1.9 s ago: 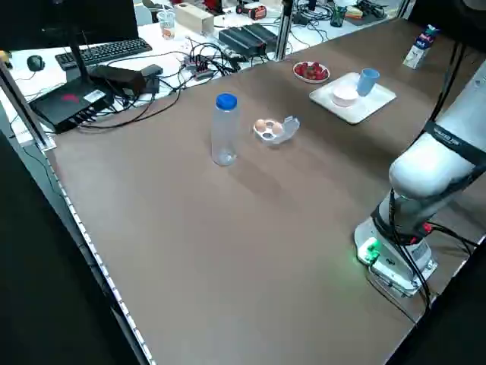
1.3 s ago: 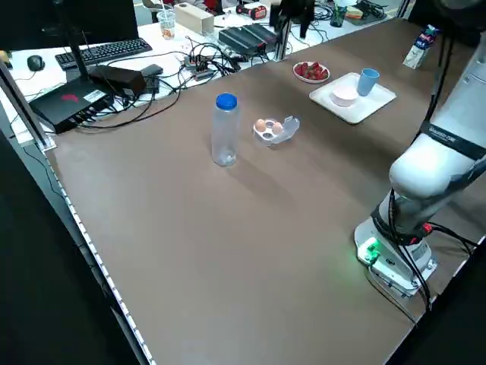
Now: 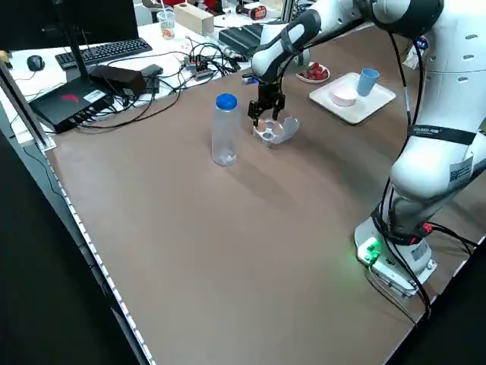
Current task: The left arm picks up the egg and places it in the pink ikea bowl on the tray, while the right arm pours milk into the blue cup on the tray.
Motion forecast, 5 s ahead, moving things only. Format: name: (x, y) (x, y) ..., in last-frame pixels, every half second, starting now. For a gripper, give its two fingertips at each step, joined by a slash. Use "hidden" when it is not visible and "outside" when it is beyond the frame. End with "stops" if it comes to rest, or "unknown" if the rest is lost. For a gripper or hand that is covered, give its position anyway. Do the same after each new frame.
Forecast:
brown egg: (260, 125) (260, 125) (260, 125) (260, 125) (260, 125) (260, 119) (267, 101) (296, 75) (340, 75) (346, 81) (346, 89)
left gripper: (255, 125)/(275, 119) (256, 127)/(273, 122) (257, 128)/(271, 124) (257, 129)/(269, 125) (256, 130)/(267, 125) (255, 124)/(265, 119) (262, 106)/(271, 102) (294, 80)/(299, 76) (339, 78)/(343, 75) (345, 85)/(349, 82) (345, 92)/(349, 89)

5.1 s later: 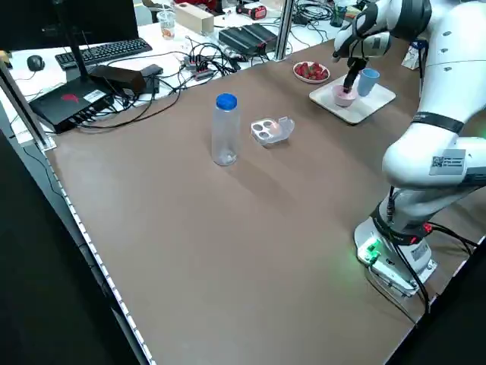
blue and white milk carton: (418, 49) (416, 40) (415, 31) (414, 23) (411, 33) (408, 43) (406, 48) (408, 42) (410, 35) (413, 31) (417, 31)
left gripper: (345, 93)/(349, 90) (324, 73)/(334, 72) (303, 53)/(320, 54) (284, 34)/(306, 37) (282, 26)/(305, 29) (280, 18)/(304, 21) (277, 12)/(303, 15) (275, 12)/(301, 16) stops
right gripper: (412, 44)/(427, 52) (411, 36)/(425, 43) (410, 27)/(424, 34) (409, 20)/(423, 26) (408, 29)/(420, 36) (406, 38)/(417, 45) (405, 42)/(415, 51) (407, 36)/(417, 43) (409, 29)/(419, 36) (411, 25)/(422, 31) (414, 25)/(426, 32)

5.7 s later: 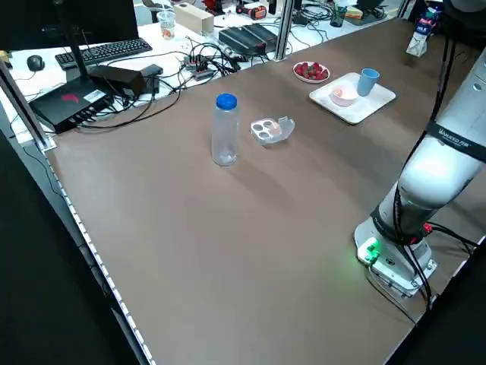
blue and white milk carton: (424, 32) (421, 37) (419, 43) (417, 48) stops
right gripper: (418, 27)/(433, 33) (416, 32)/(431, 39) (414, 37)/(428, 45) (411, 42)/(426, 50) (410, 42)/(426, 51) (409, 42)/(427, 53) (410, 39)/(429, 50) (414, 29)/(434, 39) (416, 15)/(436, 24) outside outside

